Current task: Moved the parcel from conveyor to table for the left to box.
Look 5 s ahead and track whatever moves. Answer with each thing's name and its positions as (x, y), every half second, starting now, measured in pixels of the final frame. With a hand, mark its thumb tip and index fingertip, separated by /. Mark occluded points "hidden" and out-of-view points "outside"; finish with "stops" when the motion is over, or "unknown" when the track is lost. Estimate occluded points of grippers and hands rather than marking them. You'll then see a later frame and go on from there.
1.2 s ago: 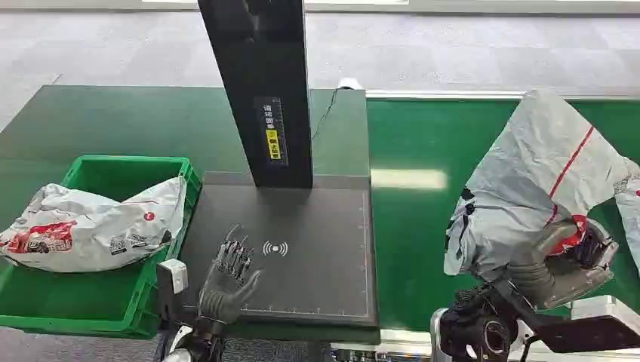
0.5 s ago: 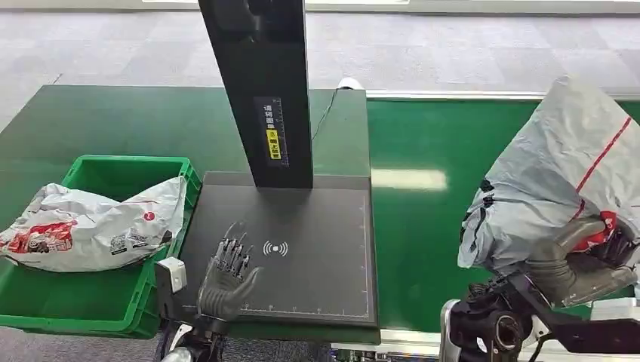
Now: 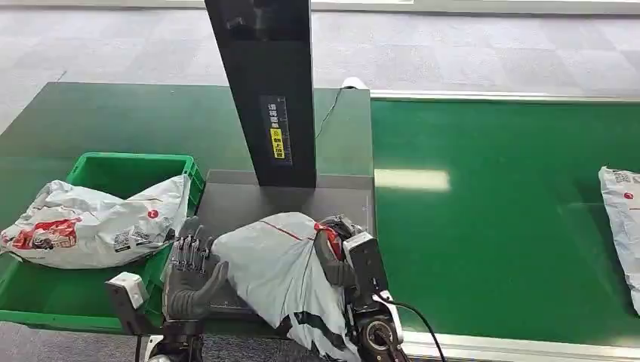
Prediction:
crumpled grey mailer parcel: (295, 278) (292, 278) (290, 279) (292, 280) (294, 280) (295, 280) (295, 280) (300, 277) (309, 271) (306, 264) (266, 238)
flat white mailer parcel: (627, 232) (622, 235) (618, 237) (615, 238) (611, 239) (607, 240) (603, 240) (600, 240) (596, 241) (593, 241) (590, 241)
left robot hand: (225, 263)/(202, 226) (221, 263)/(199, 226) (222, 264)/(199, 226) (253, 283)/(232, 223) (266, 293)/(244, 221) (269, 298)/(245, 225) (279, 303)/(259, 228) (305, 308)/(306, 237) (315, 294)/(329, 244) (307, 279)/(314, 247) (263, 256)/(264, 226)
right robot hand: (321, 233)/(326, 221) (307, 240)/(313, 229) (293, 252)/(301, 221) (290, 264)/(318, 192) (315, 258)/(340, 182) (359, 244)/(397, 176) (386, 237)/(434, 175) (399, 233)/(449, 179) (400, 237)/(449, 185) stops

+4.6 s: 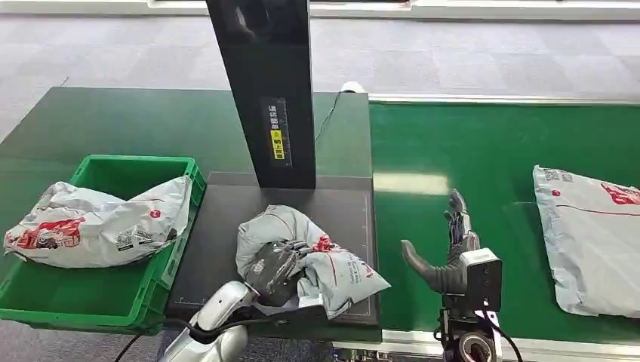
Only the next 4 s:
crumpled grey mailer parcel: (304, 262) (257, 231) (186, 205) (110, 200) (84, 224) (90, 248) stops
flat white mailer parcel: (592, 241) (590, 241) (587, 241) (583, 241) (579, 242) (575, 244) (571, 245) (568, 246) (565, 247)
white mailer parcel with red truck print: (98, 228) (98, 228) (98, 228) (98, 228) (92, 229) (83, 231) stops
left robot hand: (304, 274)/(307, 246) (253, 252)/(253, 220) (178, 232)/(173, 198) (104, 222)/(88, 189) (92, 226)/(66, 204) (137, 235)/(109, 214) (158, 236)/(125, 208) (179, 236)/(141, 201) (196, 237)/(154, 196)
right robot hand: (405, 241)/(454, 190) (404, 238)/(454, 185) (401, 237)/(452, 183) (399, 240)/(450, 187) (399, 243)/(449, 190) (391, 238)/(439, 183) (390, 239)/(437, 185) stops

